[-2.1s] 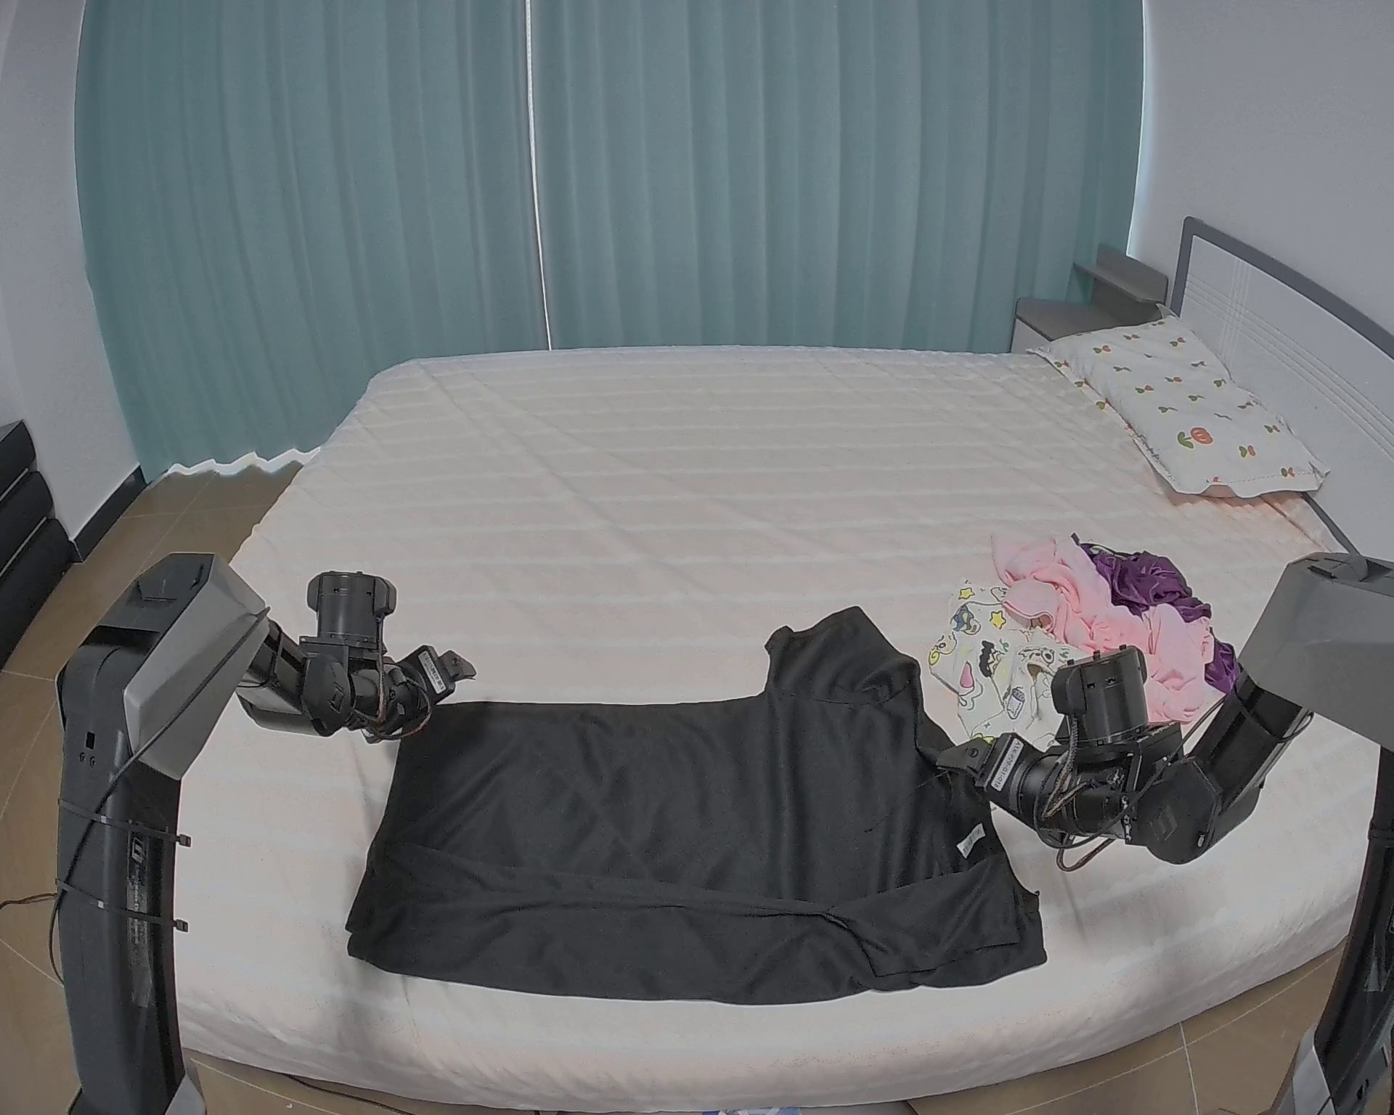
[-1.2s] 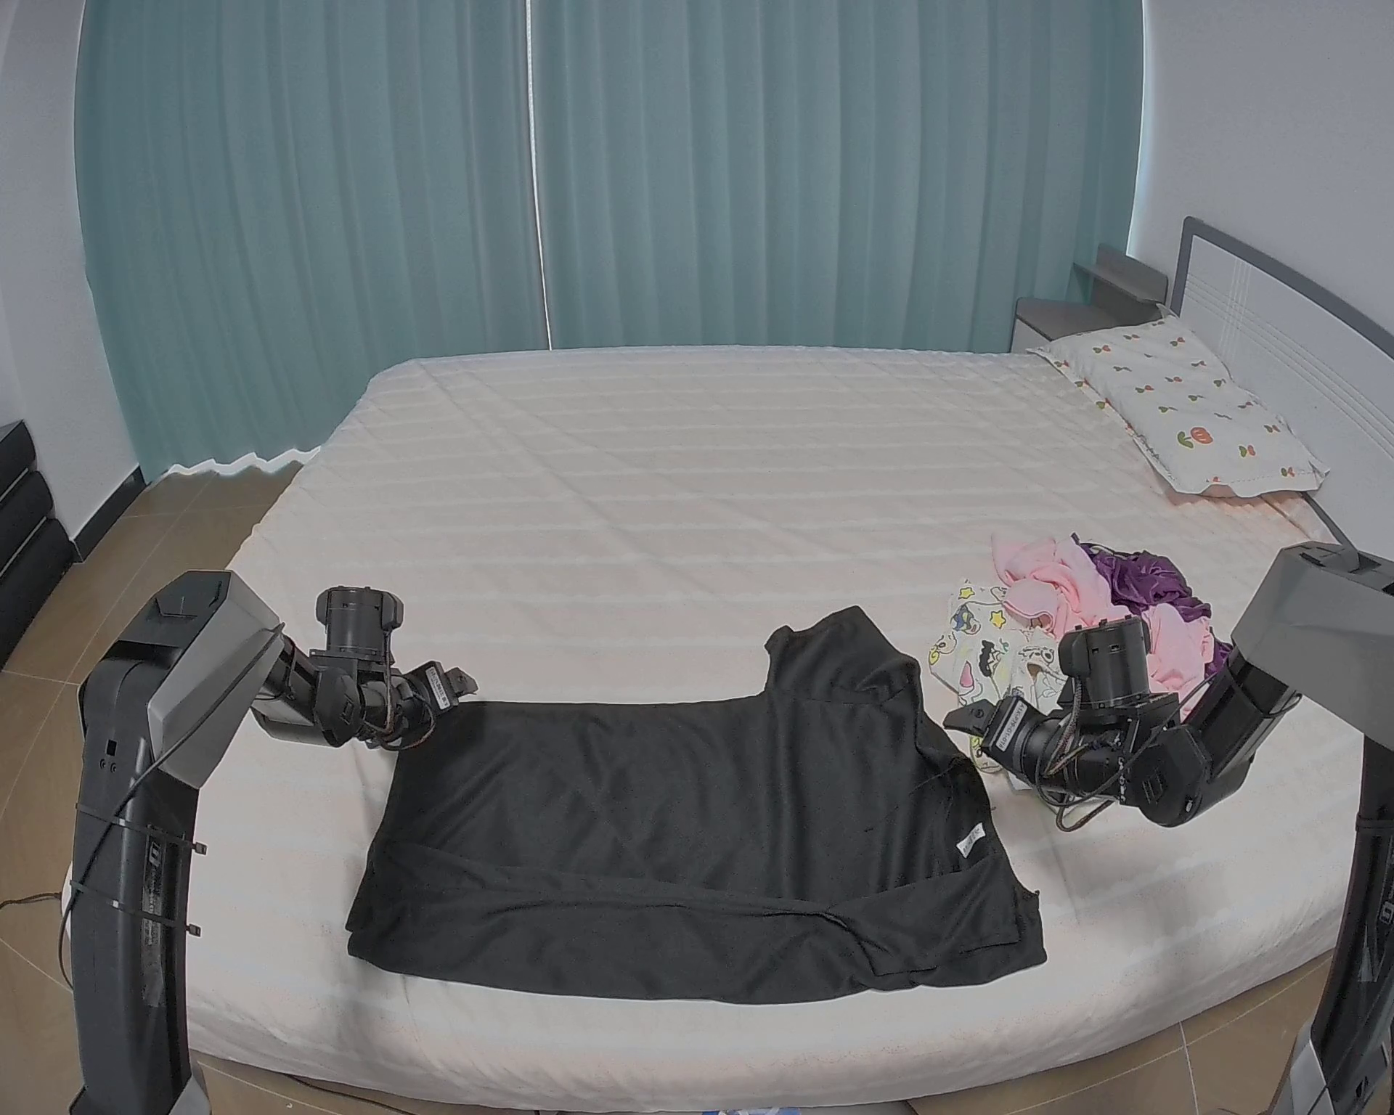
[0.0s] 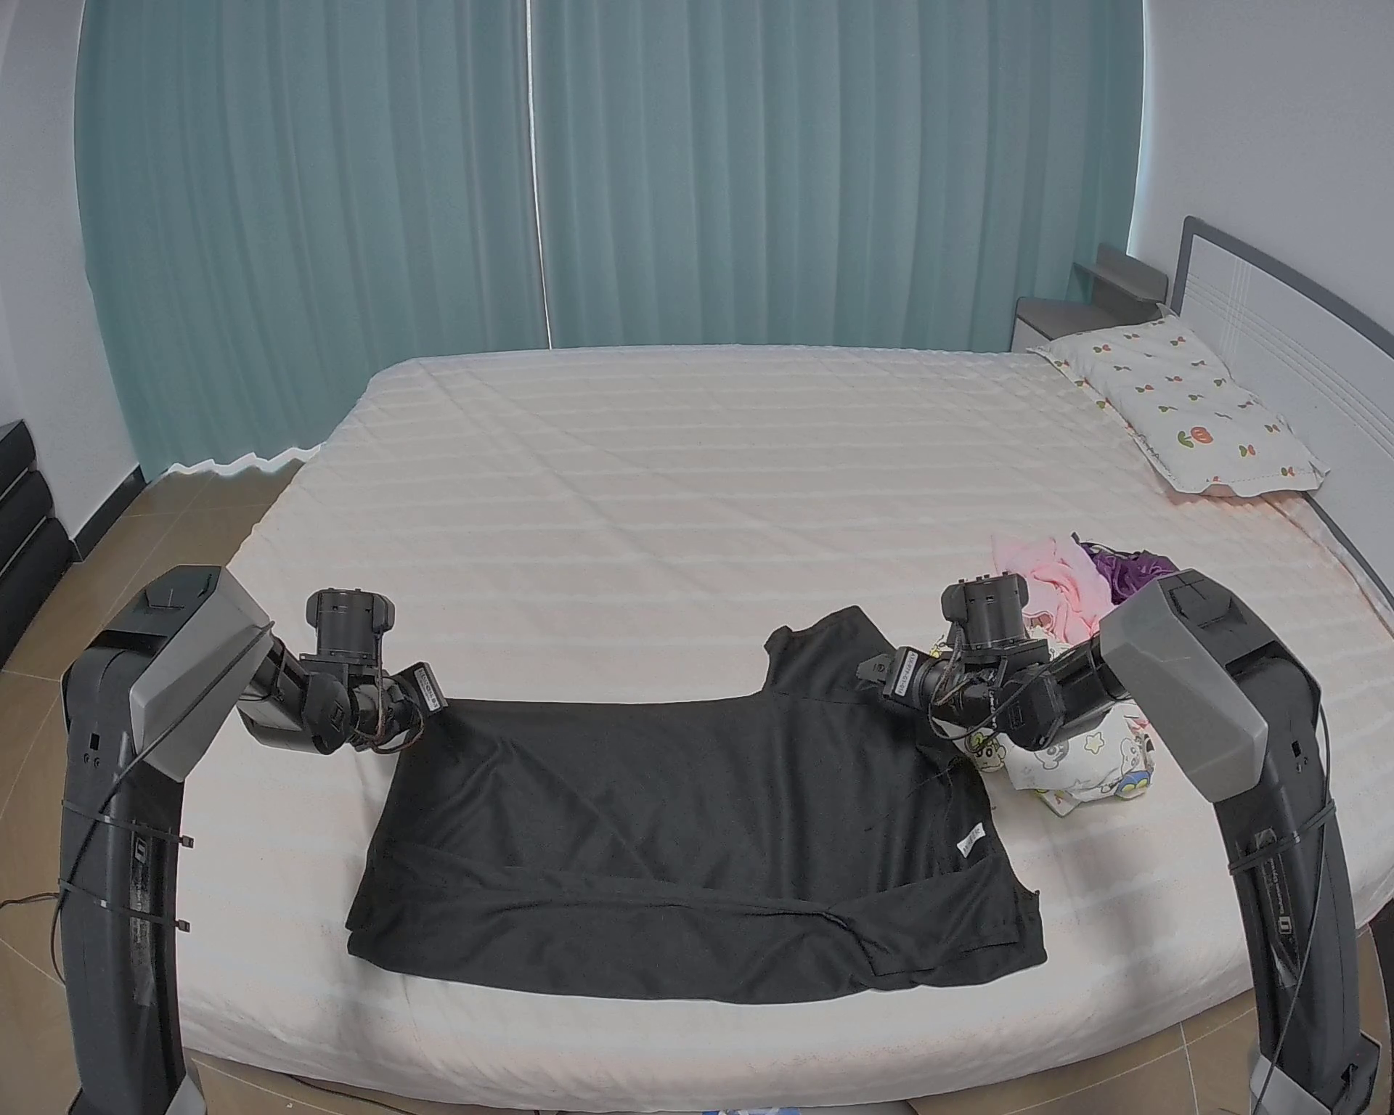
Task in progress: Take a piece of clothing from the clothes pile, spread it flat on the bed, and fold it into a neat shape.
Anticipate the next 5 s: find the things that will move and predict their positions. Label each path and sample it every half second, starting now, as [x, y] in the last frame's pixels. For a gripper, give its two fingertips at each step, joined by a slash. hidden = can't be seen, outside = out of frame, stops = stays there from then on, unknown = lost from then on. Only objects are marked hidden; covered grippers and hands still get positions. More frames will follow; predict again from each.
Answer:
robot's left gripper: [420, 706]/[424, 703] [409, 697]/[414, 695] [389, 680]/[393, 678] [383, 682]/[388, 679] [393, 680]/[397, 678] [397, 712]/[442, 685] [397, 696]/[462, 657] [424, 682]/[428, 679] [400, 653]/[404, 649] [382, 655]/[386, 651] [376, 681]/[380, 678]
robot's right gripper: [872, 666]/[930, 690] [916, 671]/[919, 673] [943, 642]/[947, 644] [956, 632]/[959, 634] [958, 640]/[961, 642] [958, 656]/[962, 658] [956, 659]/[959, 661] [956, 658]/[960, 659] [960, 634]/[964, 636] [962, 638]/[966, 640] [970, 671]/[973, 673]

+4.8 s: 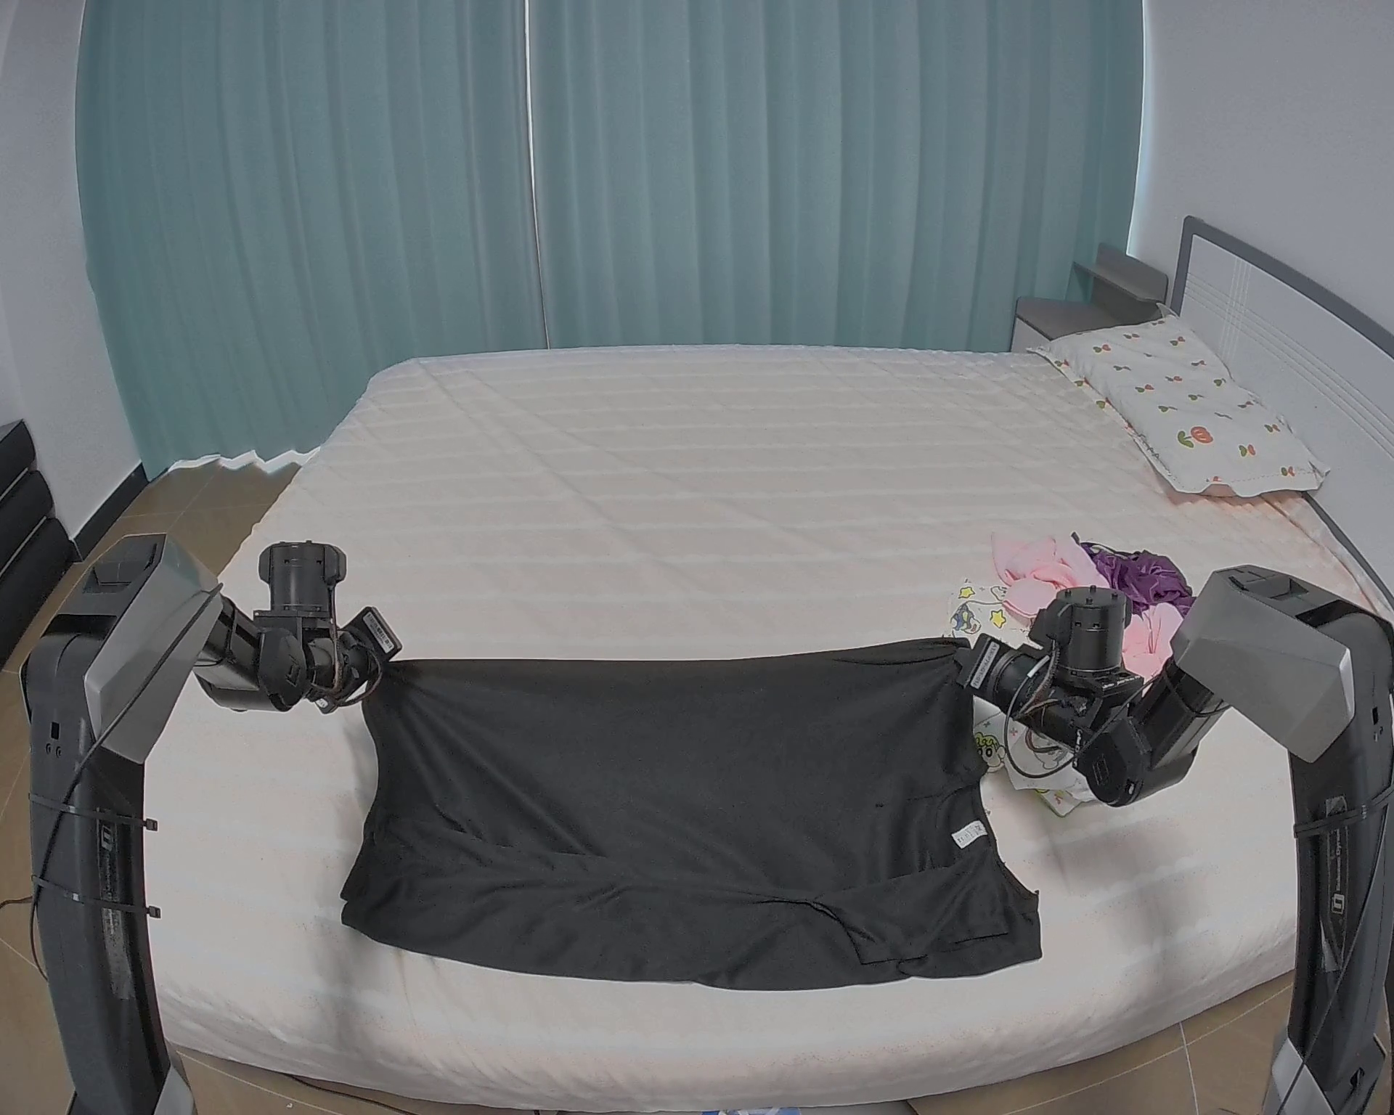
black t-shirt: [688, 817] [695, 848] [698, 869] stops
robot's left gripper: [376, 666]/[380, 662] [374, 718]/[378, 714] [368, 788]/[373, 785] [335, 827]/[403, 794] [334, 805]/[380, 737] [341, 799]/[383, 728] [341, 802]/[383, 731] [341, 803]/[383, 731] [336, 818]/[382, 749] [346, 833]/[402, 769] [364, 801]/[368, 797]
robot's right gripper: [968, 652]/[971, 654] [973, 723]/[977, 724] [974, 820]/[978, 821] [941, 805]/[1012, 816] [909, 743]/[979, 765] [875, 762]/[943, 784] [921, 778]/[925, 779] [941, 799]/[945, 800] [913, 779]/[985, 809] [922, 770]/[990, 826] [904, 781]/[972, 841]

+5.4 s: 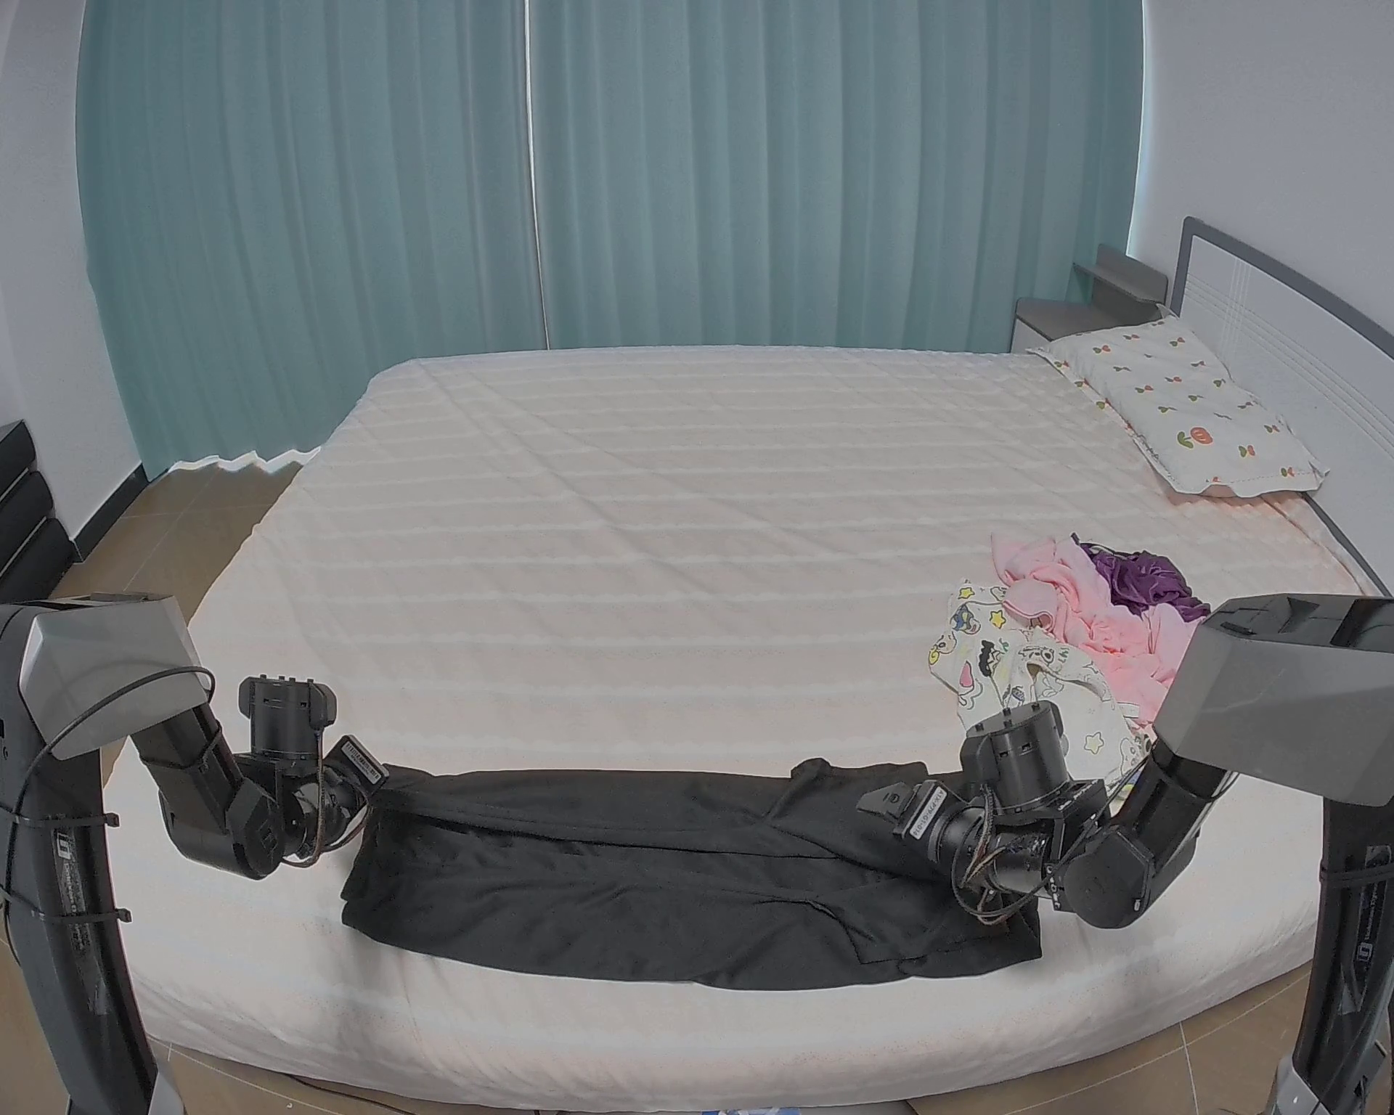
black t-shirt: [695, 873] [695, 873] [695, 873] [695, 873] [695, 873] [695, 873] [695, 873] [695, 873] [695, 871] [691, 847] [688, 828]
robot's left gripper: [361, 786]/[365, 782] [362, 785]/[365, 781] [362, 786]/[366, 782] [362, 785]/[366, 781] [361, 775]/[364, 771] [360, 776]/[364, 772] [360, 777]/[364, 773] [360, 777]/[363, 773] [359, 771]/[363, 767] [361, 705]/[365, 701] [354, 663]/[357, 660]
robot's right gripper: [869, 802]/[940, 859] [861, 807]/[933, 868] [851, 819]/[926, 878] [876, 837]/[906, 861] [904, 837]/[908, 840] [861, 807]/[930, 872] [877, 821]/[948, 884] [898, 831]/[933, 863] [921, 837]/[924, 840] [950, 707]/[953, 711] [947, 661]/[950, 665]

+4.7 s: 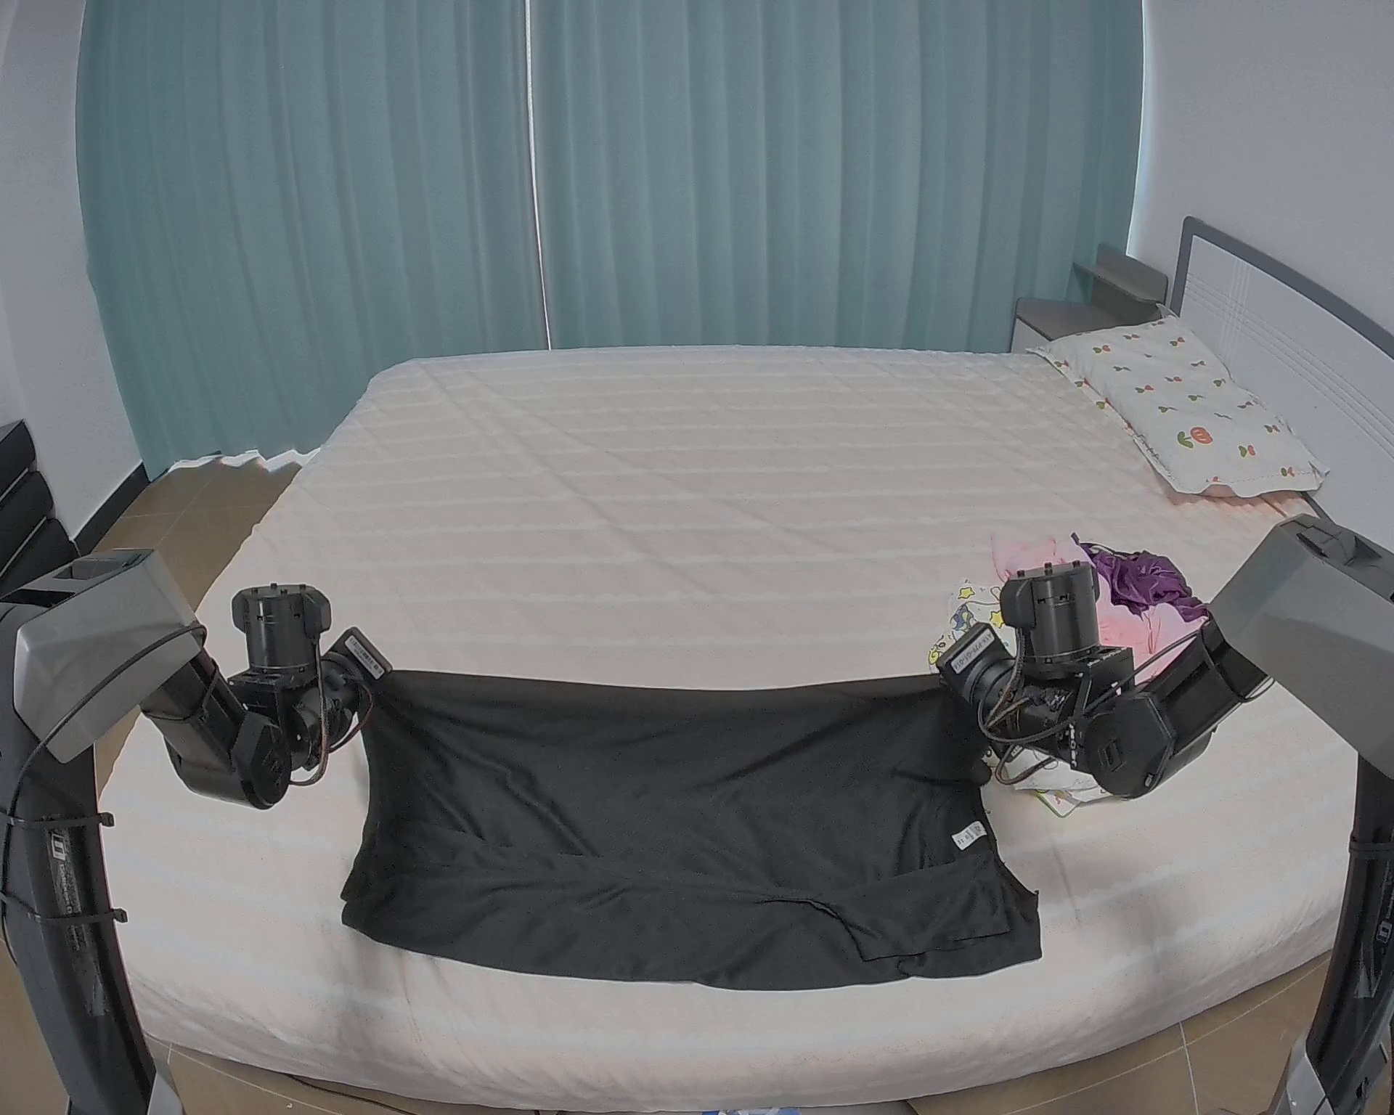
black t-shirt: [688, 832] [688, 825] [691, 818] [691, 813] [689, 824] [692, 857] [695, 872] stops
robot's left gripper: [362, 659]/[365, 656] [354, 664]/[357, 660] [356, 668]/[360, 665] [359, 654]/[362, 650] [357, 668]/[361, 665] [355, 755]/[359, 753] [365, 826]/[369, 824] [325, 863]/[397, 825] [325, 842]/[382, 784] stops
robot's right gripper: [948, 664]/[951, 668] [951, 653]/[954, 657] [976, 642]/[979, 646] [981, 639]/[984, 643] [969, 655]/[972, 659] [967, 762]/[970, 765] [954, 830]/[958, 832] [926, 785]/[995, 831] [893, 752]/[963, 789] [919, 795]/[934, 801] [951, 805]/[961, 809]

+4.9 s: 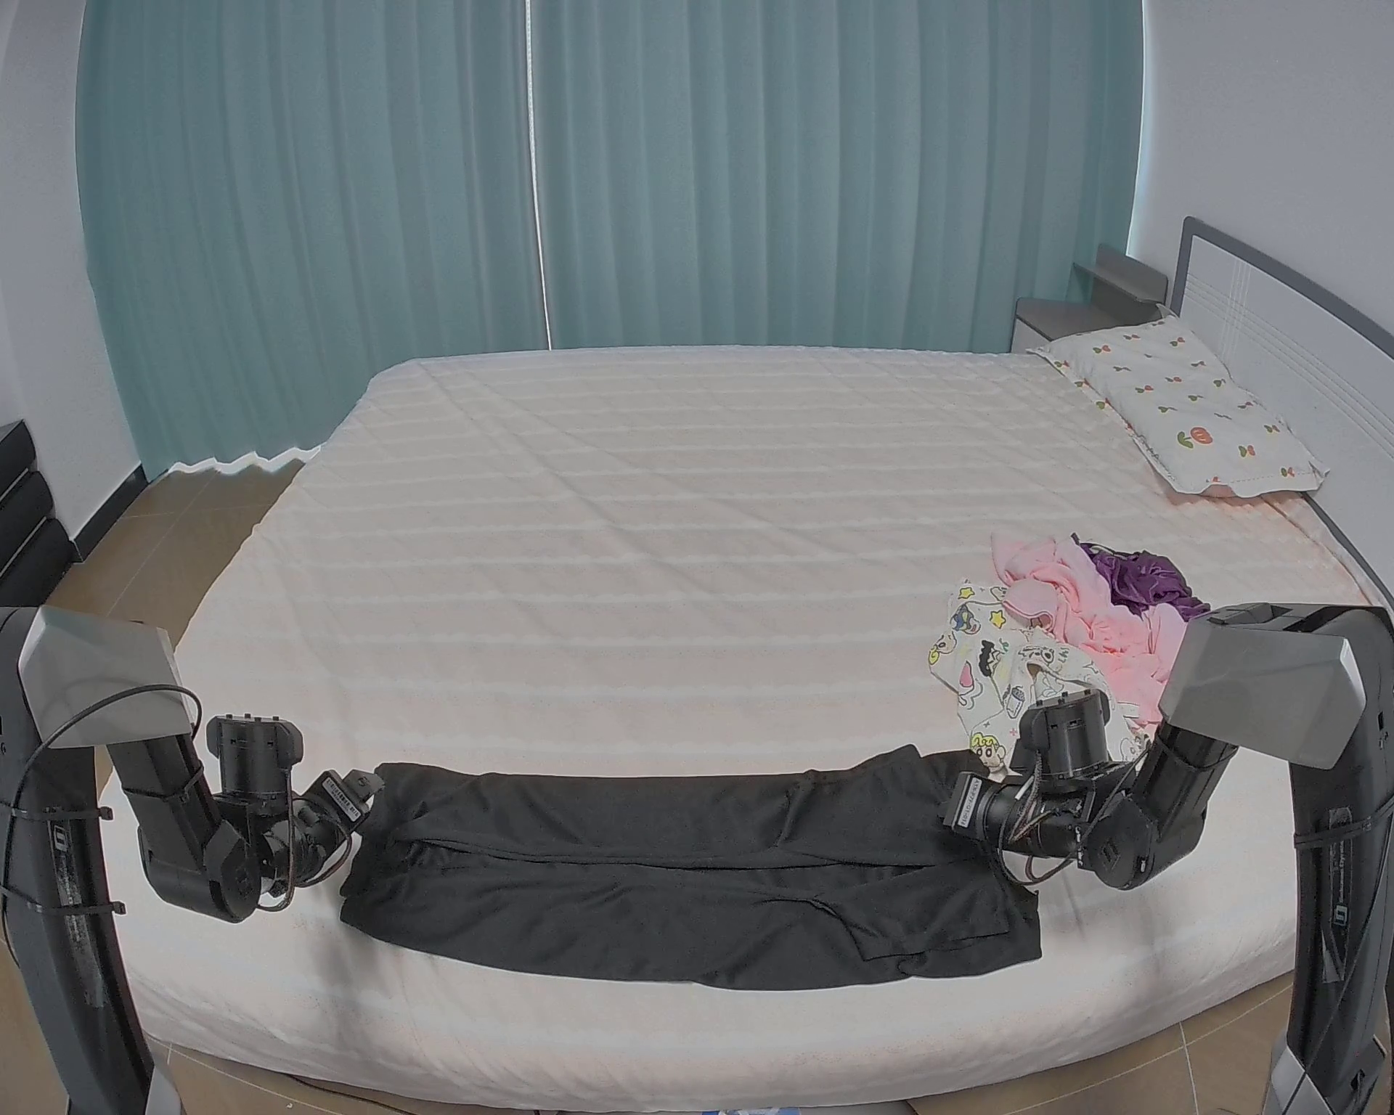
robot's left gripper: [321, 841]/[378, 782] [324, 795]/[384, 740] [358, 766]/[427, 731] [371, 779]/[430, 753] [379, 753]/[383, 751] [361, 749]/[401, 726] [346, 806]/[414, 767] [365, 801]/[369, 799] [340, 803]/[344, 800] [309, 820]/[380, 780] [340, 822]/[415, 793]
robot's right gripper: [949, 803]/[953, 805] [927, 783]/[997, 815] [938, 793]/[1007, 827] [934, 795]/[1003, 829] [933, 799]/[1003, 832] [933, 799]/[1003, 833] [932, 801]/[1002, 834] [926, 802]/[996, 834] [926, 803]/[997, 835] [933, 793]/[1003, 826] [954, 801]/[1022, 835]

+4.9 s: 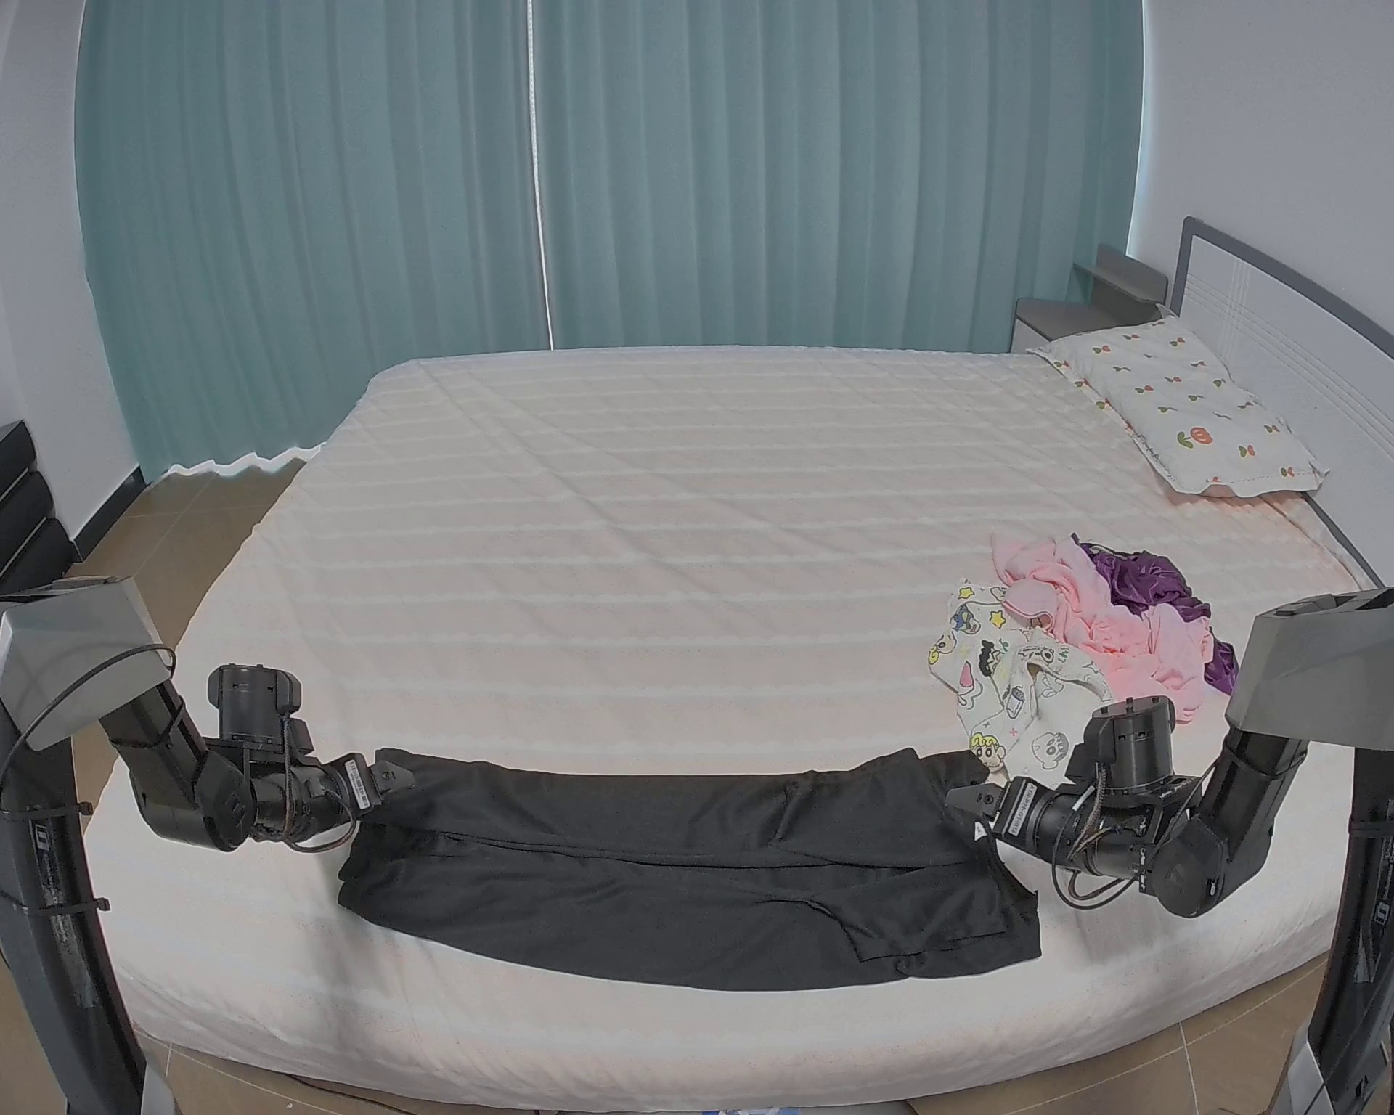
robot's left gripper: [339, 812]/[413, 783] [325, 868]/[400, 838] [325, 888]/[400, 860] [359, 894]/[369, 891] [343, 910]/[347, 909] [300, 917]/[370, 894] [296, 864]/[376, 835] [333, 839]/[415, 811] [373, 891]/[456, 857] [325, 919]/[410, 896] [321, 833]/[404, 803]
robot's right gripper: [954, 795]/[1022, 830] [957, 823]/[1027, 856] [969, 842]/[1037, 879] stops

